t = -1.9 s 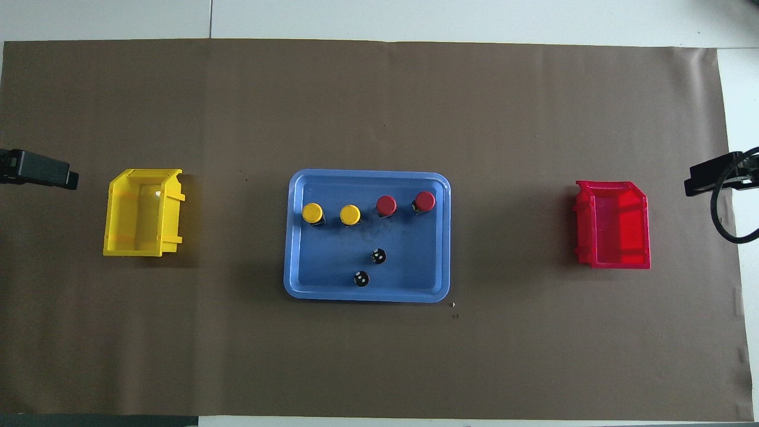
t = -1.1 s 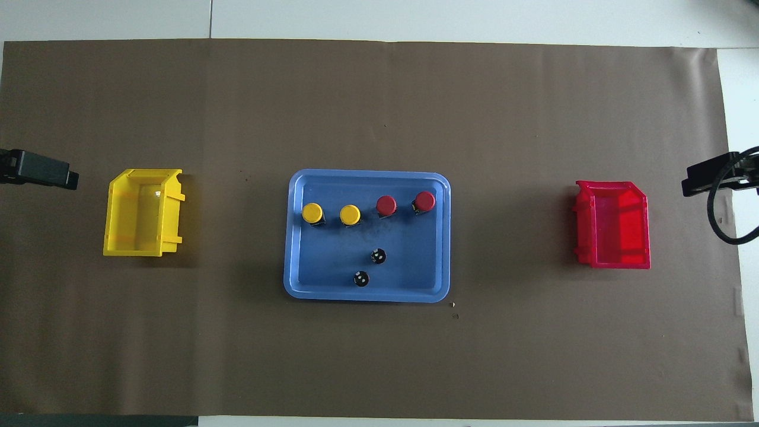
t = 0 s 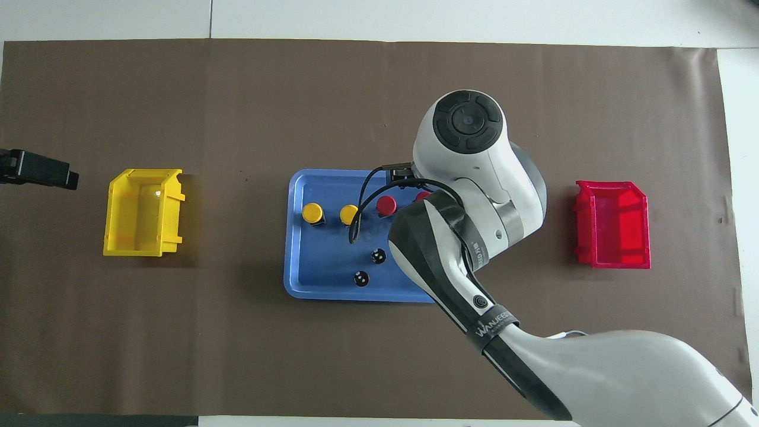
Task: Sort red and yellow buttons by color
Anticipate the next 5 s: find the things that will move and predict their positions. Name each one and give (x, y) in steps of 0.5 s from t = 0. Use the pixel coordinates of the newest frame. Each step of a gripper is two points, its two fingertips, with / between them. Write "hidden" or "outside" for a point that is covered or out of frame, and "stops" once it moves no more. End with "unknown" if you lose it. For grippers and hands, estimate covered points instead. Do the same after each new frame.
red button: (423, 203) (423, 203) hidden hidden (630, 210) (621, 230) (617, 239) hidden hidden hidden (615, 241)
yellow button: (313, 213) (313, 213) (313, 213) (313, 213) (313, 213) (313, 213) (313, 213) (309, 212) (300, 211) (213, 202) (117, 209)
robot's left gripper: (69, 180)/(3, 175) (69, 180)/(3, 175) (69, 180)/(3, 175) (70, 182)/(5, 177) (223, 191)/(166, 192) (315, 208)/(274, 214) (316, 208)/(282, 213) (325, 210)/(293, 215) (319, 203)/(300, 207) (208, 189)/(185, 190) (113, 204)/(91, 203)
robot's right gripper: (452, 181)/(405, 183) (446, 196)/(409, 198) (438, 198)/(414, 200) (510, 168)/(487, 171) (658, 199)/(636, 205) (640, 222)/(620, 227) (628, 233)/(609, 238) (645, 230)/(611, 239) (634, 182)/(584, 192) (459, 185)/(407, 185) (410, 199)/(367, 199)

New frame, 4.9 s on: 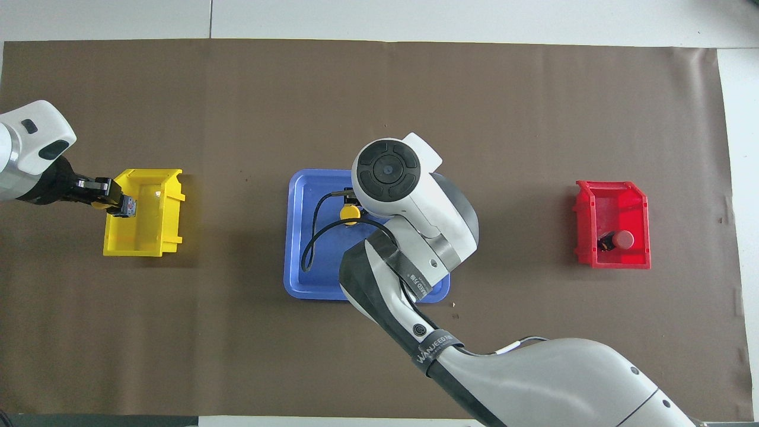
red button: hidden hidden hidden hidden (627, 195) (620, 206) (611, 213) stops
yellow button: (115, 205) (125, 229) (136, 236) (136, 236) (136, 236) hidden (136, 236) stops
yellow button: (350, 216) (350, 216) (350, 216) (350, 216) (350, 216) (350, 216) (350, 216) hidden (277, 184) (184, 168) (134, 181)
robot's left gripper: (118, 199)/(96, 199) (124, 225)/(104, 224) (142, 233)/(123, 232) (144, 222)/(107, 220) (98, 181)/(40, 182) (304, 192)/(254, 197) (366, 207)/(323, 214) (360, 209)/(335, 214) (334, 193)/(314, 198) (163, 152)/(140, 153) (127, 173)/(106, 171)
robot's right gripper: (409, 199)/(364, 200) (406, 204)/(370, 205) (398, 200)/(379, 201) (498, 180)/(476, 184) (650, 184)/(628, 191) (640, 199)/(620, 205) (625, 207)/(606, 213) (628, 207)/(602, 216) (687, 176)/(634, 194) outside/(692, 181) outside/(693, 182)

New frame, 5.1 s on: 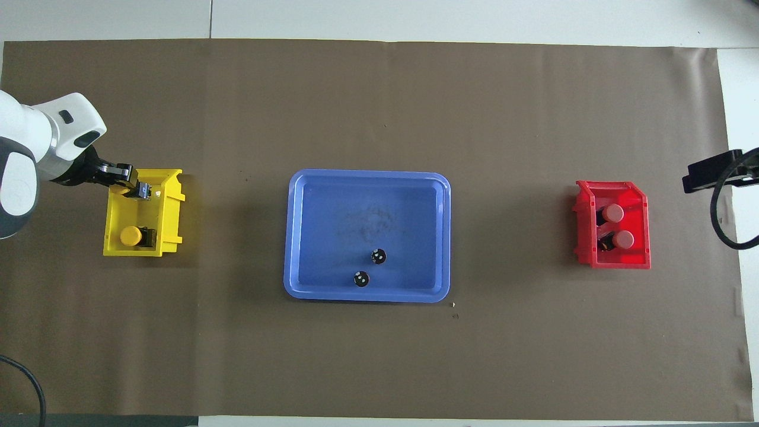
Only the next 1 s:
robot's left gripper: (132, 183)/(111, 180) (147, 194)/(127, 191) (148, 189)/(118, 186)

